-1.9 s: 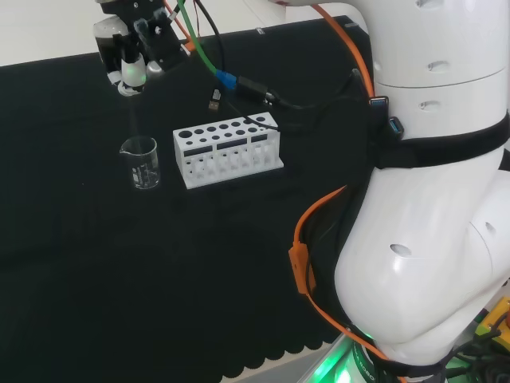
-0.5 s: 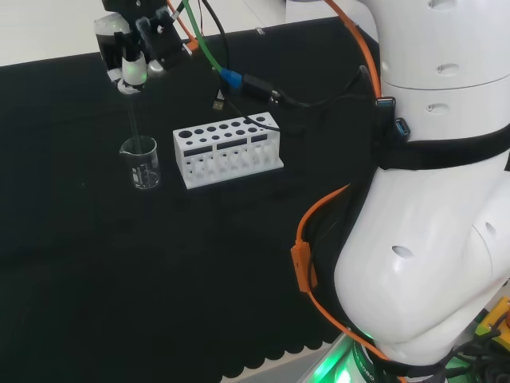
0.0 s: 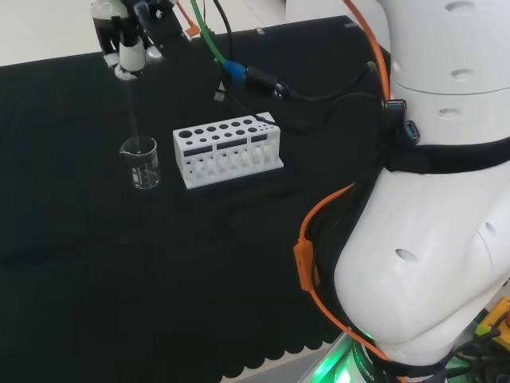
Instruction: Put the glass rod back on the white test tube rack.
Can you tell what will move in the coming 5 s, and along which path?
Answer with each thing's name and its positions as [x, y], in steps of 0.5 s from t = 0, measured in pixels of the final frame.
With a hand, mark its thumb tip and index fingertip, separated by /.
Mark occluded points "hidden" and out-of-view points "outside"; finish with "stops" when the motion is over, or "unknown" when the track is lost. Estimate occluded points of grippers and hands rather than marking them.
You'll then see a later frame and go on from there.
glass rod: [131, 106] [143, 91] [162, 74] [198, 62] [210, 60] [232, 57] [245, 55] [255, 61] [263, 68] [260, 69] [255, 69]
five-fingered robot hand: [127, 75]/[121, 66] [139, 60]/[134, 51] [160, 44]/[155, 35] [196, 32]/[192, 23] [210, 30]/[206, 22] [234, 27]/[230, 19] [247, 26]/[243, 18] [256, 32]/[253, 23] [264, 38]/[260, 29] [262, 39]/[258, 30] [257, 40]/[253, 31]

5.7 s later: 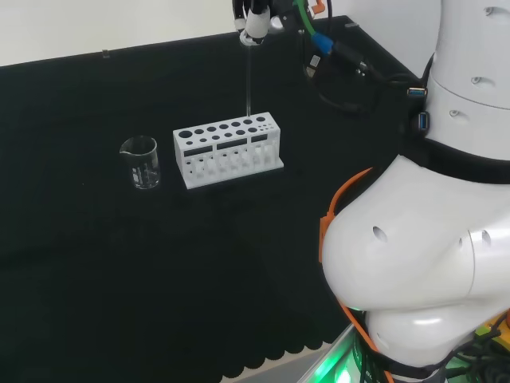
glass rod: [249, 70] [247, 76] [246, 82] [243, 90] [242, 96] [243, 100] [243, 108] stops
five-fingered robot hand: [250, 41]/[246, 32] [248, 46]/[244, 37] [246, 52]/[242, 43] [243, 60]/[239, 52] [242, 66]/[237, 57] [242, 70]/[237, 61] [242, 79]/[237, 70] [242, 80]/[236, 71] [236, 80]/[231, 60] [231, 70]/[235, 46] [229, 53]/[246, 36]

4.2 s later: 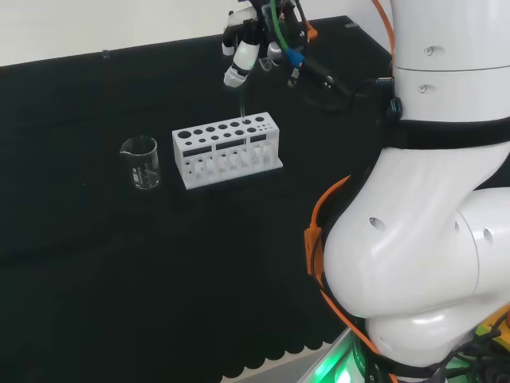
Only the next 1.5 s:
five-fingered robot hand: [233, 81]/[228, 52] [230, 63]/[239, 42] [229, 47]/[249, 32] [233, 37]/[253, 22]

